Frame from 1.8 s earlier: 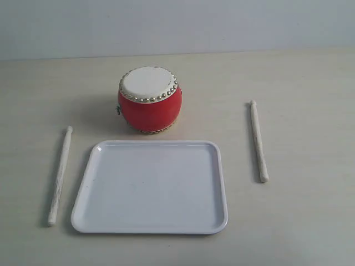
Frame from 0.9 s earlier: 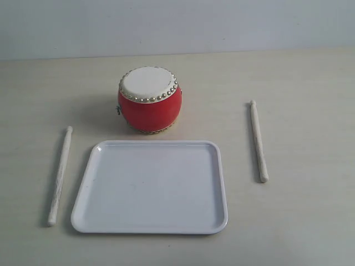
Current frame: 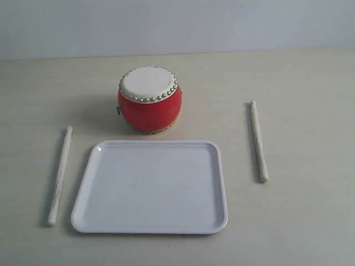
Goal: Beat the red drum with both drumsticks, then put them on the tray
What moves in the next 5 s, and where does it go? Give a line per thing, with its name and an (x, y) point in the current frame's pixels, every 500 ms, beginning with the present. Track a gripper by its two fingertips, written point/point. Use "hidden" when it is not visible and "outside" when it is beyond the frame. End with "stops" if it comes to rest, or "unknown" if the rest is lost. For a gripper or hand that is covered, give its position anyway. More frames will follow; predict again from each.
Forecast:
robot's right gripper: outside outside outside (304, 96)/(304, 96) (282, 131)/(282, 131) (267, 128)/(274, 129) (260, 143)/(282, 145) (257, 143)/(285, 146) (255, 154)/(283, 156) (247, 156)/(269, 156) (250, 156)/(272, 157)

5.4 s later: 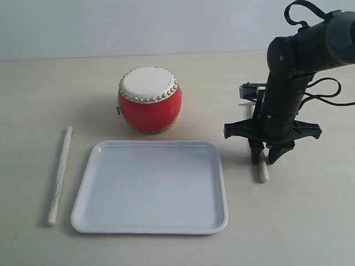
white wooden drumstick: (258, 141) (255, 113) (233, 15) (223, 19) (223, 14) (222, 11) (221, 13) stops
robot's left gripper: outside outside outside outside outside outside outside outside (55, 160)/(70, 161) (42, 187)/(74, 187) (46, 188)/(77, 187)
robot's right gripper: (254, 161)/(272, 161) (256, 142)/(265, 141) (229, 37)/(238, 35) (221, 39)/(229, 35) (220, 35)/(228, 32) (220, 35)/(228, 32) (219, 37)/(227, 34) stops

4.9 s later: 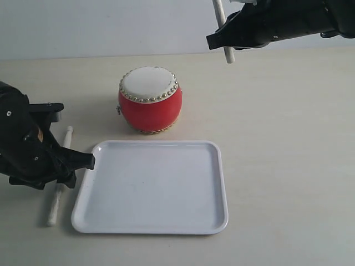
white wooden drumstick: (220, 14) (220, 14) (220, 14) (220, 14) (215, 23) (218, 33) (221, 42) (204, 72) (198, 91) (194, 89) (190, 108)
white wooden drumstick: (60, 176) (60, 176) (60, 176) (62, 170) (68, 126) (77, 65) (80, 58) (85, 74) (97, 80) (96, 77) (95, 80)
robot's left gripper: (46, 186)/(77, 185) (46, 192)/(76, 190) (44, 197)/(74, 195) (55, 196)/(65, 195) (59, 140)/(69, 141) (65, 69)/(75, 74) (61, 73)/(70, 79) (67, 97)/(75, 102) (78, 95)/(87, 101) (76, 89)/(85, 95) (81, 145)/(88, 150)
robot's right gripper: (218, 37)/(225, 34) (218, 37)/(225, 34) (217, 37)/(225, 34) (217, 37)/(225, 34) (214, 41)/(222, 39) (229, 56)/(237, 53) (228, 73)/(236, 69) (214, 110)/(222, 105) (214, 112)/(221, 107) (212, 132)/(219, 127) (213, 80)/(221, 75)

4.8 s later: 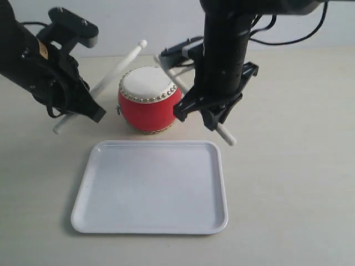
white wooden drumstick: (194, 100) (185, 120) (186, 71) (181, 86) (183, 49) (187, 62) (184, 104) (191, 55) (191, 50) (173, 107) (155, 140)
white wooden drumstick: (100, 87) (89, 70) (99, 108) (95, 89) (96, 114) (100, 120) (85, 65) (84, 70) (54, 69) (2, 79) (8, 119)
robot's left gripper: (83, 108)/(91, 113) (73, 99)/(83, 104) (85, 157)/(92, 162) (79, 114)/(87, 119) (84, 136)/(92, 141) (87, 151)/(94, 155) (72, 92)/(81, 97) (74, 105)/(84, 109) (55, 99)/(65, 104) outside/(9, 93) outside/(8, 92)
robot's right gripper: (210, 125)/(218, 120) (199, 145)/(206, 141) (189, 69)/(198, 65) (195, 153)/(202, 148) (184, 74)/(193, 70) (196, 91)/(204, 87) (199, 162)/(206, 157) (194, 85)/(203, 81) (203, 86)/(211, 81) (192, 153)/(195, 146) (188, 162)/(189, 153)

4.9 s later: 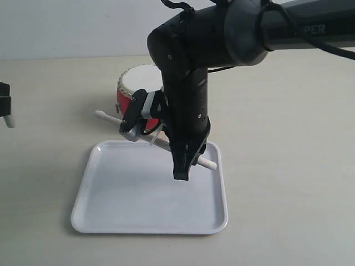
white wooden drumstick: (156, 140) (152, 141) (147, 143) (144, 144) (150, 154) (155, 162) (155, 164) (154, 168) stops
white wooden drumstick: (8, 119) (8, 119) (8, 119) (8, 119) (8, 119) (8, 119) (7, 114) (4, 94) (5, 65) (13, 49) (20, 48)
robot's left gripper: outside/(8, 92) outside/(8, 93) outside/(8, 93) outside/(8, 93) outside/(8, 93) outside/(8, 94) outside/(8, 94) outside/(8, 91) (11, 94)/(22, 96) (24, 75)/(35, 77) (24, 71)/(35, 73)
robot's right gripper: (190, 164)/(191, 155) (187, 166)/(188, 158) (183, 168)/(184, 159) (177, 168)/(178, 159) (184, 167)/(185, 159) (187, 175)/(188, 166) (185, 179)/(188, 163) (158, 156)/(165, 137) (103, 134)/(110, 116) (93, 106)/(97, 91) (85, 109)/(90, 96)

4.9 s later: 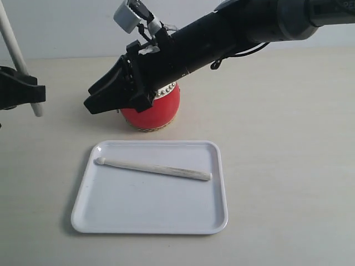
white wooden drumstick: (16, 54) (31, 34) (43, 24) (52, 34) (61, 43) (63, 46) (63, 46) (87, 31) (119, 12) (146, 43) (156, 130)
robot's left gripper: (25, 82)/(36, 83) (13, 34)/(25, 36) (47, 41)/(52, 39) (71, 61)/(73, 62) (79, 64)/(81, 65) (80, 63)/(81, 63) (74, 60)/(84, 60) (69, 59)/(82, 59) (69, 59)/(78, 60) (25, 55)/(26, 55) outside
robot's right gripper: (86, 109)/(90, 96) (83, 106)/(88, 94) (80, 100)/(86, 89) (76, 95)/(83, 86) (75, 94)/(80, 89) (76, 93)/(79, 90) (75, 94)/(79, 91) (95, 71)/(101, 69) (129, 30)/(137, 26) (184, 82)/(190, 76) (198, 189)/(201, 181)

